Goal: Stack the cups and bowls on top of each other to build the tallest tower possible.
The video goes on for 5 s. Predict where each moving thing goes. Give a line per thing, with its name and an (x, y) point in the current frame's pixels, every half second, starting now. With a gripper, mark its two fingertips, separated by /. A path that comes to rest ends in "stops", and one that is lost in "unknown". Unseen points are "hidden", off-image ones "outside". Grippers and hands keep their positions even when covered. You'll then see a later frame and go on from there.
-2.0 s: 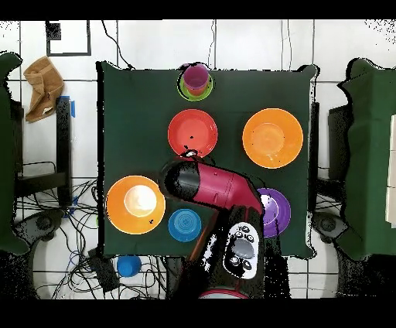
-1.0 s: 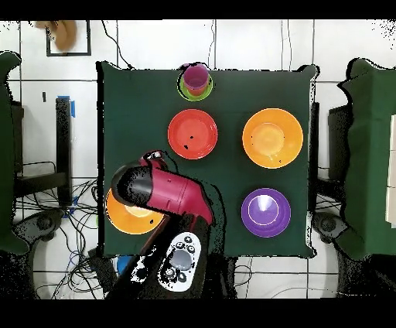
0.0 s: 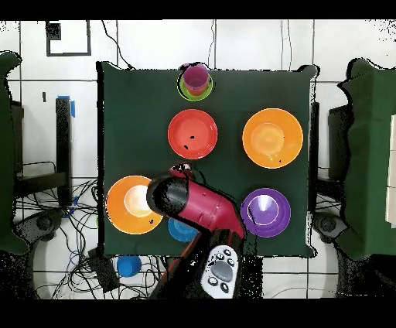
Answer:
gripper: (192, 170)/(196, 182) (207, 180)/(211, 191) (206, 185)/(211, 196) (216, 186)/(223, 196) (218, 186)/(226, 195) (206, 180)/(215, 188) (195, 176)/(205, 183) (194, 179)/(205, 185) (199, 180)/(210, 186) (196, 190)/(208, 196) (190, 199)/(202, 204)

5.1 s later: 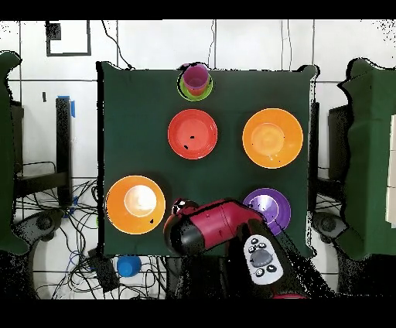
translucent blue bowl: hidden (184, 225) (184, 225) (184, 225) (184, 225) (186, 226) (196, 230) (196, 230) (196, 229) (191, 228) (189, 231)
gripper: (192, 198)/(203, 203) (189, 203)/(201, 207) (198, 208)/(210, 212) (203, 216)/(214, 219) (197, 223)/(208, 226) (198, 224)/(209, 227) (199, 228)/(210, 231) (199, 227)/(210, 229) (199, 227)/(210, 229) (199, 227)/(210, 229) (199, 222)/(209, 224)

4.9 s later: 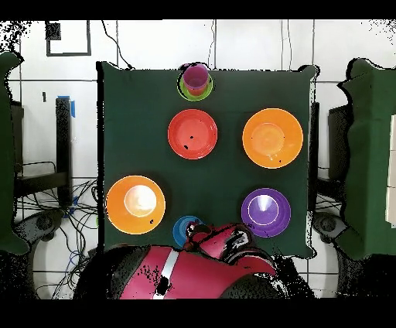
translucent blue bowl: (189, 231) (192, 227) (189, 214) (187, 210) (186, 209) (186, 209) (187, 210) (190, 214) (190, 218) (189, 213) (186, 206)
gripper: (199, 221)/(209, 223) (200, 215)/(211, 218) (204, 212)/(206, 212) (203, 211)/(203, 211) (196, 209)/(206, 212) (196, 208)/(207, 211) (196, 213)/(206, 216) (194, 219)/(205, 221) (196, 218)/(204, 220) (197, 217)/(204, 219) (201, 207)/(201, 207)

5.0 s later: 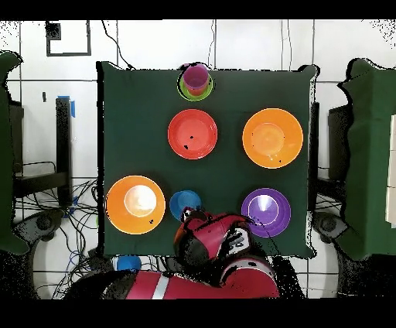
translucent blue bowl: (186, 206) (188, 203) (189, 202) (189, 202) (189, 202) (187, 202) (187, 202) (186, 197) (189, 186) (193, 172) (190, 157)
gripper: (201, 207)/(201, 207) (197, 203)/(207, 207) (199, 200)/(210, 204) (198, 201)/(209, 204) (196, 205)/(206, 209) (201, 208)/(201, 208) (201, 207)/(201, 207) (201, 202)/(201, 202) (204, 192)/(204, 192) (210, 180)/(210, 180) (209, 167)/(209, 167)

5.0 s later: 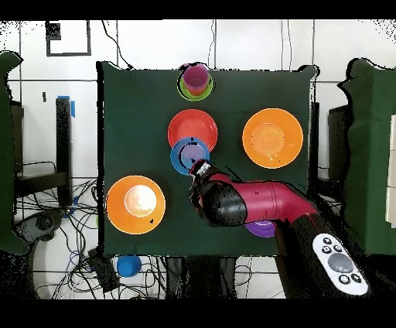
translucent blue bowl: (190, 157) (182, 145) (180, 132) (185, 108) (181, 81) (183, 61) (190, 49) (198, 51) (203, 49) (206, 46) (205, 46)
gripper: (208, 165)/(208, 165) (201, 154)/(201, 154) (201, 143)/(201, 143) (208, 119)/(208, 119) (205, 92)/(205, 92) (202, 69)/(202, 69) (209, 62)/(209, 62) (216, 65)/(216, 65) (220, 61)/(220, 61) stops

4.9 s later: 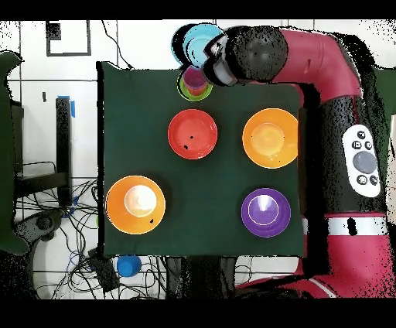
translucent blue bowl: (206, 46) (201, 47) (196, 48) (194, 51) (194, 55) (194, 56) (194, 56) (194, 55) (195, 54) (197, 55) (198, 58)
gripper: (222, 59)/(222, 59) (219, 59)/(219, 59) (215, 60)/(215, 60) (211, 63)/(211, 63) (210, 66)/(210, 66) (211, 67)/(211, 67) (211, 67)/(211, 67) (212, 67)/(212, 67) (213, 66)/(213, 66) (214, 65)/(214, 65) (215, 69)/(215, 69)

